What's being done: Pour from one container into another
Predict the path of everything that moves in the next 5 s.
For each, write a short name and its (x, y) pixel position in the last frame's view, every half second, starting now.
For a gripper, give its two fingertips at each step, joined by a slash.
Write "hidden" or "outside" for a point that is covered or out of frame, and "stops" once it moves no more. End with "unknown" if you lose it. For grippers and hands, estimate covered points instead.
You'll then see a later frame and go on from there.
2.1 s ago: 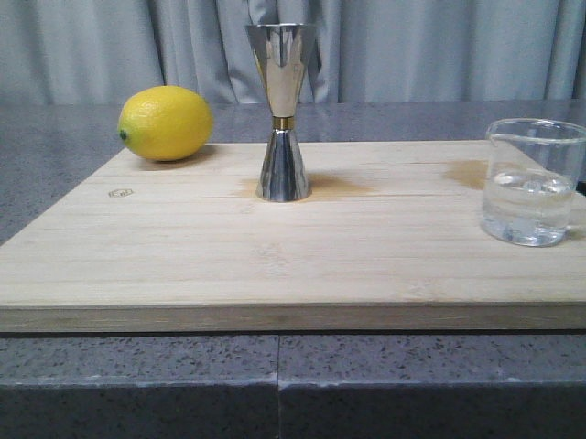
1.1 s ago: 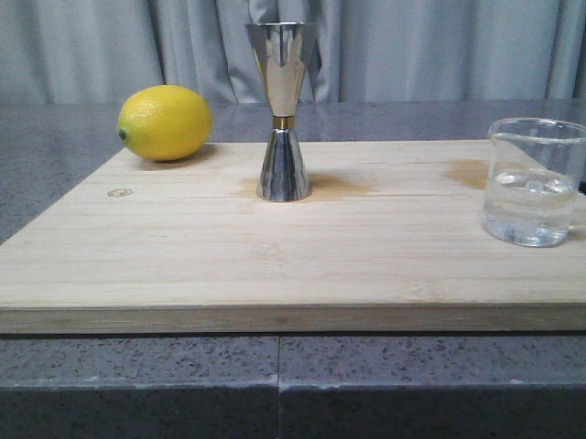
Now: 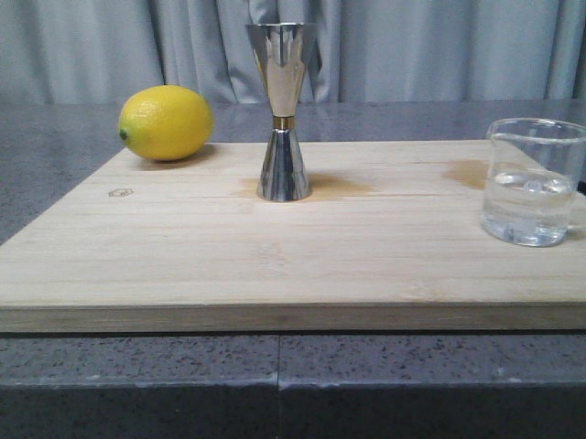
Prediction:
robot's left gripper: outside outside outside outside outside (38, 32)/(56, 19) (61, 48)/(66, 30) (61, 58)/(68, 46) (136, 111)/(146, 114) (230, 130)/(239, 141) (301, 118)/(312, 129)

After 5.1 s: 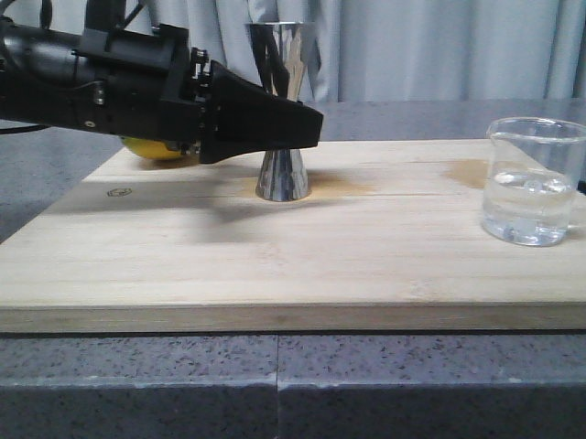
steel double-cone jigger: (282, 112) (282, 112) (282, 111) (283, 108) (285, 100) (287, 91) stops
robot's left gripper: (312, 120)/(324, 130) (318, 122)/(330, 131) (320, 123)/(328, 129) (322, 123)/(326, 126) (322, 122)/(326, 126) (325, 106)/(330, 109) stops
robot's right gripper: outside outside outside outside outside outside outside outside outside outside (495, 164)/(563, 141)

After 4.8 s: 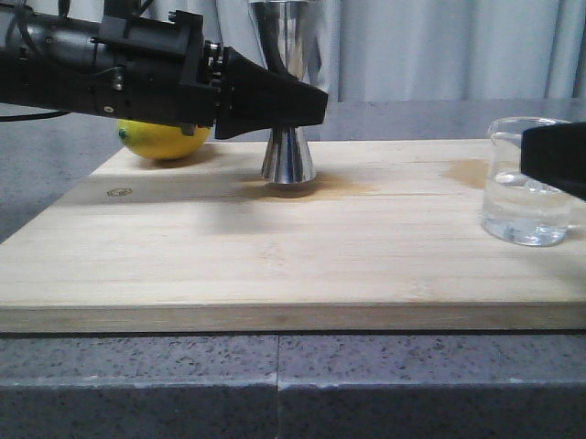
small clear glass beaker: (533, 181) (534, 181) (533, 173) (532, 166) (514, 138) (470, 81) (425, 25) (395, 1) (369, 0) (349, 0) hidden
robot's right gripper: (529, 152)/outside (466, 201)/(532, 178) (456, 200)/(514, 181) (465, 196)/(507, 182) (448, 151)/(491, 141) (409, 98)/(451, 90) (373, 31)/(410, 16) outside outside (317, 5)/outside outside

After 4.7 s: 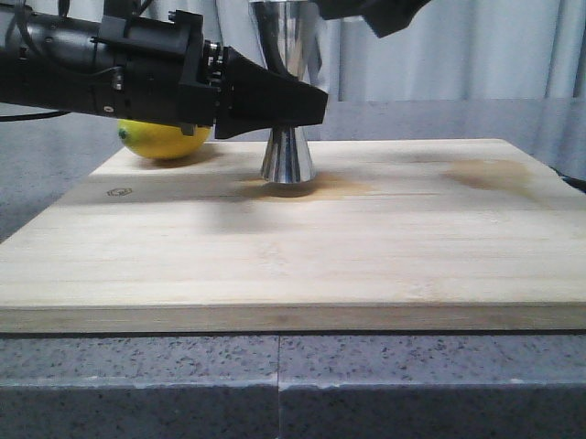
robot's right gripper: (316, 2)/outside outside (324, 4)/outside (323, 15)/outside (328, 22)/outside outside (327, 19)/outside (327, 20)/outside (328, 20)/outside (328, 20)/outside (327, 11)/outside

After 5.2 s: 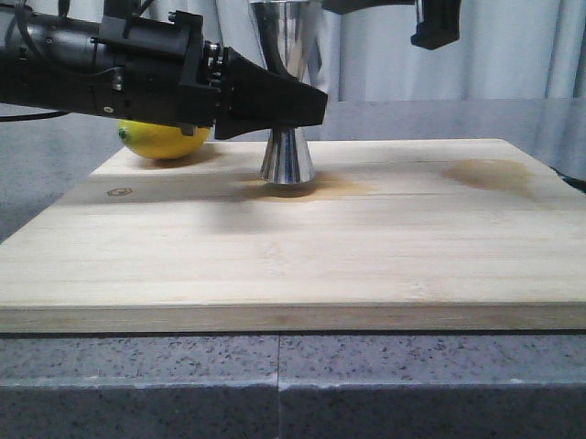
robot's right gripper: (326, 2)/outside (324, 3)/outside (323, 1)/outside outside outside (484, 11)/(514, 2) (464, 75)/(492, 67) (449, 136)/(475, 129) (449, 154)/(482, 146) (459, 71)/(507, 57) outside

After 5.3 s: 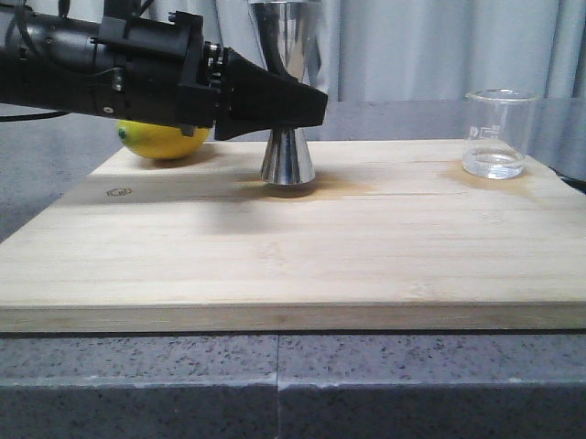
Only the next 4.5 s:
steel double-cone jigger: (287, 91) (287, 99) (290, 110) stops
robot's left gripper: (325, 107)/(329, 110) (325, 110)/(329, 114) (328, 123)/(332, 127) (323, 126)/(335, 136) (305, 113)/(317, 122) (227, 88)/(241, 100) outside outside stops

